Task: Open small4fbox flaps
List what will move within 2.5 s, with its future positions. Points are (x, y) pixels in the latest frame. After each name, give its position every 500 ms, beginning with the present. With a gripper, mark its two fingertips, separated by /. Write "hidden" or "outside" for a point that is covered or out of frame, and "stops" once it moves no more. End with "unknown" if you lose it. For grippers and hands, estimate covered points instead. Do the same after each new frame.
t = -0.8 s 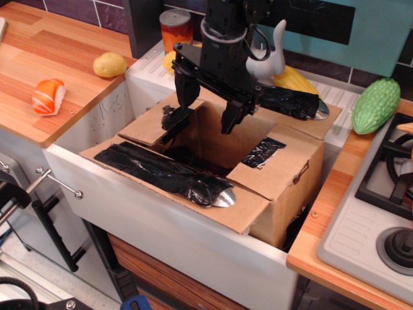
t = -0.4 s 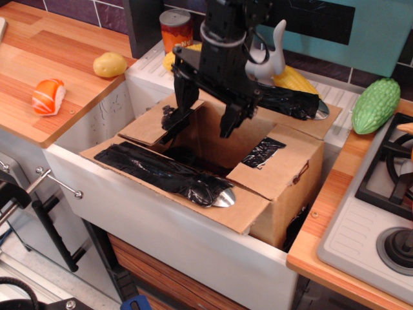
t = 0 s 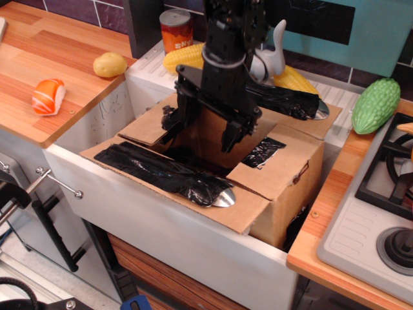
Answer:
small cardboard flap with black tape: (275, 161) (275, 161) (276, 159) (292, 150) (312, 152) (321, 170)
black robot gripper: (185, 127)/(226, 152) (193, 137)/(234, 161) (196, 143)/(238, 163) (226, 124)/(276, 141) (262, 125)/(316, 139) (284, 146)/(341, 157)

